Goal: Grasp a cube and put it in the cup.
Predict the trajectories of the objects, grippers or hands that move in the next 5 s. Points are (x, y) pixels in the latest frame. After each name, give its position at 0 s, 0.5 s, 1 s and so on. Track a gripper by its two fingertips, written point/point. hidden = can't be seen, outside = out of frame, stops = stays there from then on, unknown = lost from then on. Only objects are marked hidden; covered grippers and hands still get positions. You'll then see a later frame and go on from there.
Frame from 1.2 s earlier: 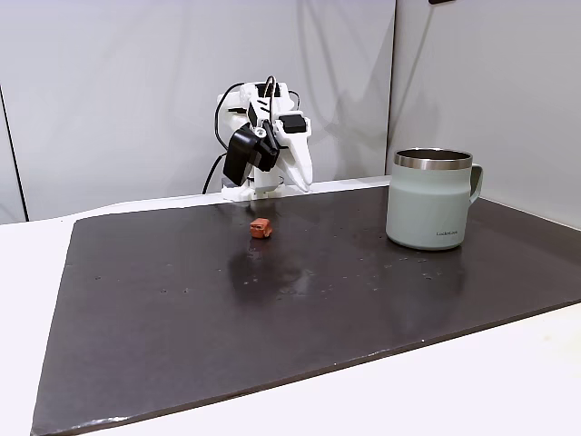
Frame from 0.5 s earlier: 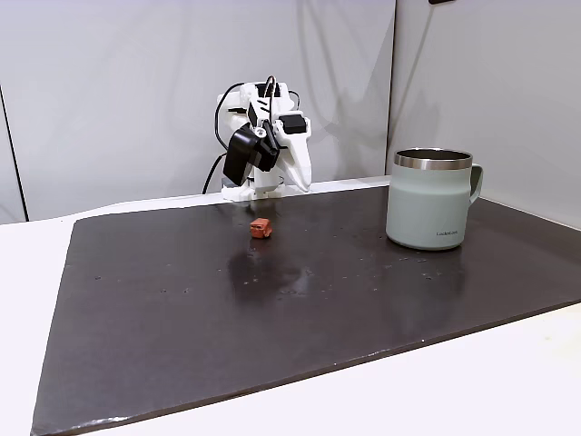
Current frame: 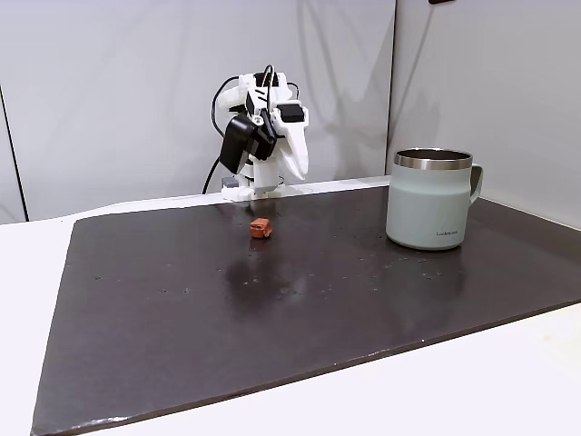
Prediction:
gripper: (301, 182)/(301, 182) (280, 138)/(280, 138) (272, 139)/(272, 139) (278, 155)/(278, 155) (265, 173)/(265, 173) (260, 182)/(258, 183) (260, 190)/(245, 200) (261, 207)/(247, 220) (267, 218)/(254, 232) (264, 228)/(251, 244) (263, 230)/(254, 242)

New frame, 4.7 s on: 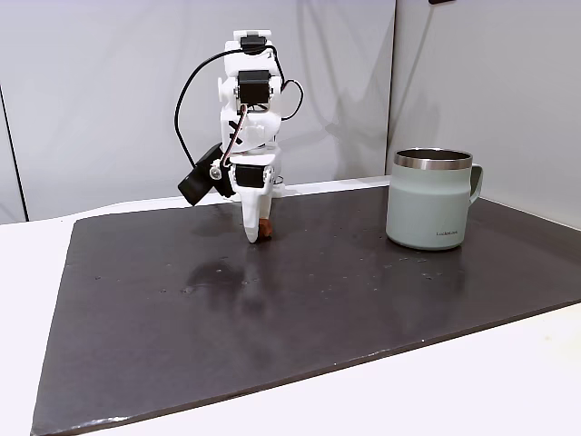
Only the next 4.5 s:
small red cube: (261, 228) (261, 227) (264, 217) (285, 172) (305, 126) (346, 94) (400, 109) (439, 121) (439, 121) hidden
gripper: (263, 230)/(251, 246) (261, 230)/(256, 237) (263, 222)/(258, 228) (278, 173)/(274, 175) (292, 130)/(290, 128) (344, 103)/(346, 98) (399, 115)/(404, 110) (433, 125)/(441, 120) (432, 126)/(442, 120) (432, 118)/(456, 103)

